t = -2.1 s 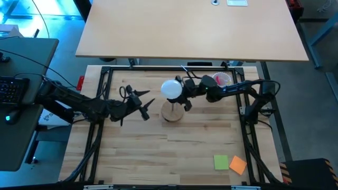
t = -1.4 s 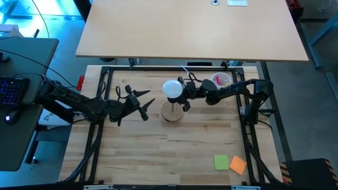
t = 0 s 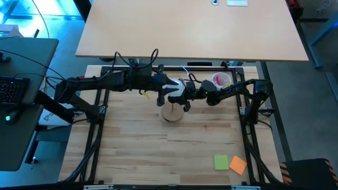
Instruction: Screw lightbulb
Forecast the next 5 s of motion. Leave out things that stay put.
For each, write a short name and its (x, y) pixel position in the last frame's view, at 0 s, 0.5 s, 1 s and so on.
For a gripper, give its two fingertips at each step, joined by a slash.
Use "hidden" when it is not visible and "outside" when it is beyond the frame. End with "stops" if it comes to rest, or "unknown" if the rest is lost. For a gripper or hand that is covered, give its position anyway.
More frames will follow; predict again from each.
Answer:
white lightbulb: (175, 89) (174, 90) (177, 91) (177, 89) (178, 83) (183, 79) (184, 78) (183, 80) stops
lamp socket on round wooden base: (173, 109) (173, 109) (178, 108) (179, 107) (178, 104) stops
robot's left gripper: (177, 86)/(178, 90) (177, 88)/(177, 92) (178, 90)/(178, 94) (178, 88)/(179, 92) (170, 81)/(171, 85) (167, 85)/(167, 89) (165, 83)/(166, 87) (164, 84)/(165, 88) (164, 83)/(165, 87) (179, 72)/(180, 74) (179, 78)/(179, 78)
robot's right gripper: (167, 98)/(166, 94) (170, 98)/(169, 93) (178, 96)/(178, 91) (179, 95)/(179, 90) (178, 91)/(178, 87) (183, 86)/(184, 82) (177, 88)/(178, 84) (178, 88)/(178, 85) stops

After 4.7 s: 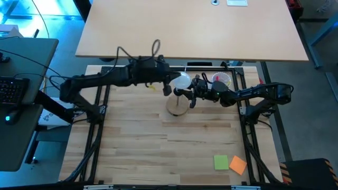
robot's right gripper: (178, 90)/(179, 86) (177, 93)/(179, 87) (183, 91)/(185, 83) (188, 90)/(190, 81) (188, 90)/(191, 81) (187, 91)/(189, 83) (177, 89)/(179, 82) (175, 89)/(175, 83) stops

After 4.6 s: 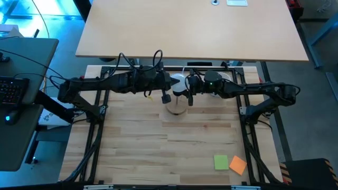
robot's left gripper: (179, 80)/(179, 80) (179, 78)/(179, 78) (179, 79)/(179, 79) (178, 79)/(178, 79) (172, 74)/(172, 74) (160, 74)/(160, 74) (171, 83)/(171, 83) (171, 81)/(171, 81) (170, 76)/(170, 77) (165, 75)/(165, 76) (166, 84)/(166, 84)
robot's right gripper: (174, 91)/(175, 86) (175, 89)/(176, 83) (174, 90)/(175, 82) (177, 90)/(178, 80) (184, 88)/(186, 78) (193, 84)/(196, 75) (191, 74)/(194, 69) (188, 79)/(189, 75) (189, 78)/(191, 75) (190, 84)/(191, 80) (183, 90)/(184, 81)

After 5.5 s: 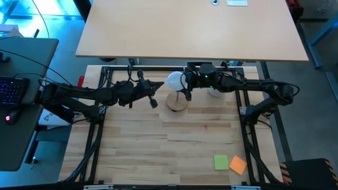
white lightbulb: (177, 81) (176, 72) (178, 74) stops
robot's left gripper: (164, 82)/(164, 83) (163, 84)/(163, 84) (162, 84)/(162, 84) (166, 79)/(166, 79) (174, 76)/(174, 76) (177, 76)/(177, 76) (177, 77)/(177, 77) (177, 77)/(177, 77) (176, 77)/(176, 77) (176, 77)/(176, 77) (174, 75)/(174, 75)
robot's right gripper: (173, 87)/(174, 78) (174, 79)/(175, 74) (173, 82)/(174, 77) (173, 83)/(174, 78) (173, 83)/(174, 79) (173, 86)/(174, 78) (182, 88)/(183, 79) (189, 82)/(191, 73) stops

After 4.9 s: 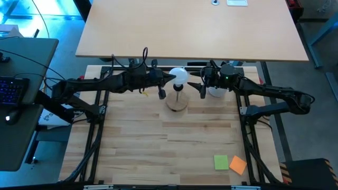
robot's left gripper: (175, 76)/(175, 76) (174, 74)/(174, 74) (173, 74)/(173, 74) (175, 74)/(175, 74) (175, 76)/(175, 76) (159, 81)/(159, 81) (165, 90)/(166, 92) (176, 86)/(179, 94) (181, 88)/(182, 93) (178, 91)/(179, 95) (177, 94)/(177, 98)
robot's right gripper: (188, 82)/(190, 74) (188, 82)/(190, 73) (183, 84)/(184, 77) (176, 85)/(175, 76) (176, 84)/(175, 79) (177, 82)/(176, 77) (179, 83)/(178, 78) (180, 81)/(180, 76) (179, 82)/(178, 77) (176, 86)/(175, 81) (170, 90)/(169, 85)

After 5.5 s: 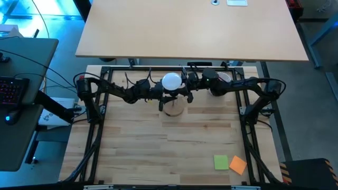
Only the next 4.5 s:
robot's left gripper: (177, 94)/(177, 98) (176, 91)/(177, 96) (172, 90)/(175, 94) (172, 91)/(175, 95) (170, 90)/(173, 101) (174, 92)/(174, 101) (173, 93)/(175, 98) (173, 91)/(177, 95) (170, 90)/(175, 98) (174, 94)/(175, 103)

